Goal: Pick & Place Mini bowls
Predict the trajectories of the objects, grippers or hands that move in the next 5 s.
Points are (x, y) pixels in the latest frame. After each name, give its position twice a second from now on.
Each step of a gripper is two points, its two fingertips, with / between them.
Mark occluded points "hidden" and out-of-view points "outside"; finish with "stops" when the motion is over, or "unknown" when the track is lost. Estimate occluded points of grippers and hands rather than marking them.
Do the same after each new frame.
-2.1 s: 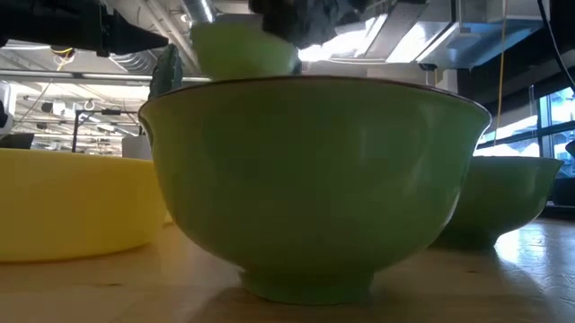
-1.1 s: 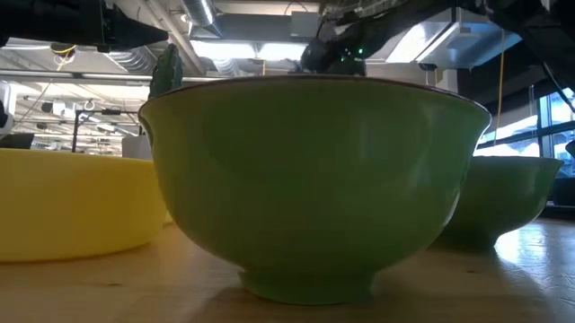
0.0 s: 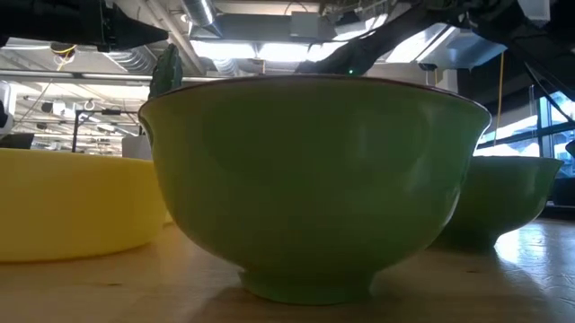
robot's left gripper: (169, 36)/(170, 36) (169, 32)/(169, 32) (169, 31)/(169, 30) (168, 44)/(168, 43) (166, 48)/(166, 48) (164, 54)/(164, 54) (170, 67)/(170, 67) (169, 77)/(169, 77) (170, 70)/(170, 70) (171, 58)/(171, 57) (169, 66)/(169, 66)
robot's right gripper: (280, 153)/(280, 154) (273, 143)/(277, 147) (263, 67)/(265, 72) outside outside (365, 13)/(365, 13) (381, 0)/(381, 0) (414, 14)/(414, 14) (425, 18)/(424, 19) (426, 20)/(425, 21) (422, 23)/(420, 24)

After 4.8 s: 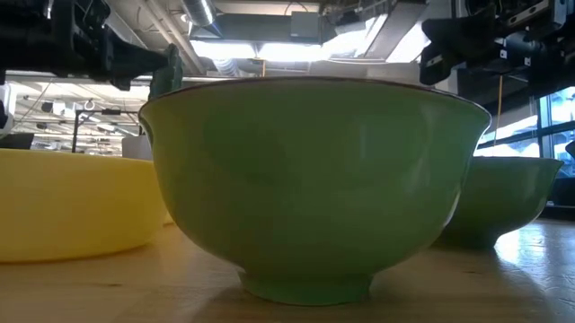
yellow mini bowl: (171, 197) (171, 197) (171, 197) (171, 197) (171, 197) (171, 197) hidden hidden (346, 84) hidden hidden
robot's left gripper: (170, 63)/(169, 62) (166, 101)/(166, 101) (114, 157)/(109, 154) (141, 165)/(133, 158) (129, 198)/(119, 197) (131, 198)/(123, 200) (130, 197)/(130, 197) (213, 86)/(213, 86) (326, 69)/(326, 69) (332, 139)/(332, 139) (332, 143)/(332, 143)
robot's right gripper: (424, 21)/(423, 22) (422, 23)/(420, 24) (423, 21)/(422, 22) (423, 21)/(422, 22) (423, 22)/(422, 23) (423, 22)/(422, 23) (423, 22)/(422, 23) (423, 21)/(422, 22) (432, 9)/(431, 10) (444, 6)/(442, 8) (442, 8)/(440, 9)

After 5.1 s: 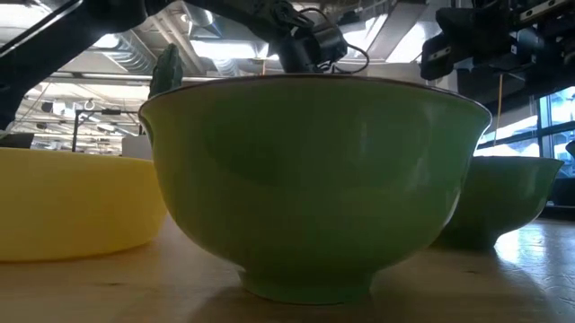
robot's left gripper: (332, 144)/(333, 144) (334, 148)/(335, 148) (342, 128)/(346, 129) (350, 125)/(351, 126) (347, 140)/(347, 140) (349, 145)/(350, 145) (318, 61)/(318, 61) (184, 11)/(184, 11) (160, 37)/(160, 36) (151, 49)/(150, 49) (147, 60)/(146, 59)
robot's right gripper: (439, 9)/(437, 10) (438, 13)/(437, 14) (438, 13)/(437, 14) (440, 13)/(438, 14) (440, 10)/(438, 11) (442, 9)/(440, 10) (444, 11)/(442, 12) (442, 13)/(440, 14) (426, 22)/(425, 23) (486, 24)/(485, 26) outside

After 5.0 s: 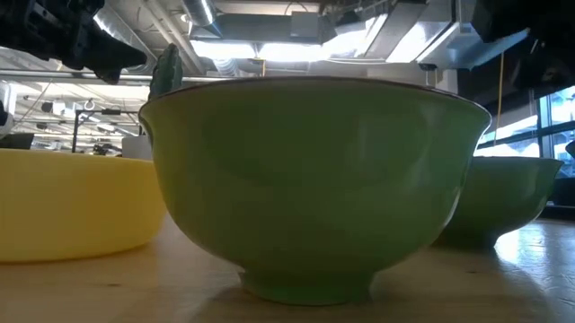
teal mini bowl: hidden hidden hidden hidden hidden (437, 37) (397, 58) hidden hidden hidden hidden
robot's left gripper: (147, 60)/(146, 59) (143, 70)/(142, 69) (144, 72)/(143, 71) stops
robot's right gripper: outside outside outside outside outside (499, 92)/(498, 93) (389, 38)/(390, 38) (366, 116)/(365, 116) (372, 143)/(372, 143) (378, 156)/(378, 156) (377, 160)/(376, 160)

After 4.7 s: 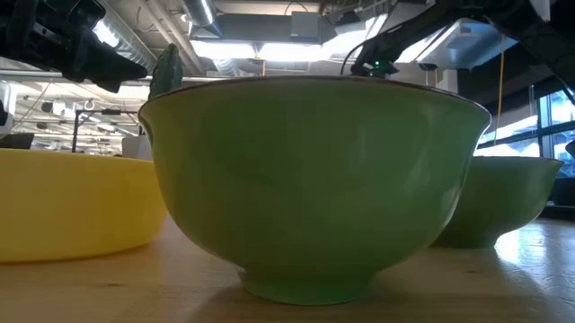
robot's left gripper: (147, 74)/(146, 74) (147, 74)/(146, 74) (147, 74)/(146, 74) (147, 74)/(146, 74) (143, 84)/(142, 84) (143, 83)/(143, 83) (143, 83)/(143, 83) (144, 83)/(143, 83) (138, 93)/(137, 93) (140, 94)/(140, 93) (148, 71)/(147, 70)
robot's right gripper: (378, 160)/(378, 160) (375, 160)/(375, 160) (377, 159)/(376, 161) (364, 132)/(365, 135) (367, 136)/(368, 136) (368, 135)/(368, 135) (375, 155)/(375, 155) (326, 130)/(326, 130) (273, 41)/(273, 41) (304, 16)/(304, 16) (367, 21)/(366, 21)

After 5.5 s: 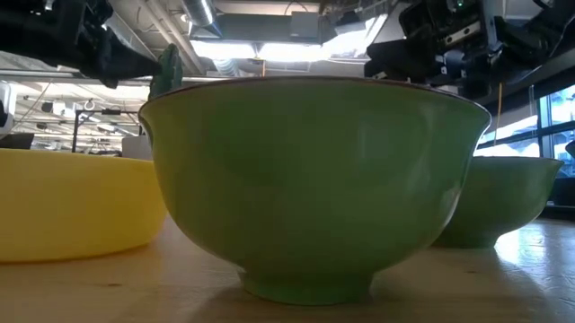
robot's left gripper: (163, 71)/(163, 70) (165, 73)/(165, 73) (163, 50)/(163, 49) (165, 71)/(165, 71) (170, 45)/(169, 44) (164, 54)/(163, 54) (168, 51)/(168, 51) (166, 54)/(166, 54) (164, 51)/(163, 51) stops
robot's right gripper: (367, 47)/(366, 47) (367, 33)/(366, 34) (381, 29)/(380, 31) (374, 105)/(374, 106) (390, 92)/(390, 92) (418, 124)/(419, 125) (392, 114)/(396, 122) (389, 146)/(401, 155) (391, 185)/(404, 188) (401, 224)/(411, 221) (397, 218)/(399, 218)

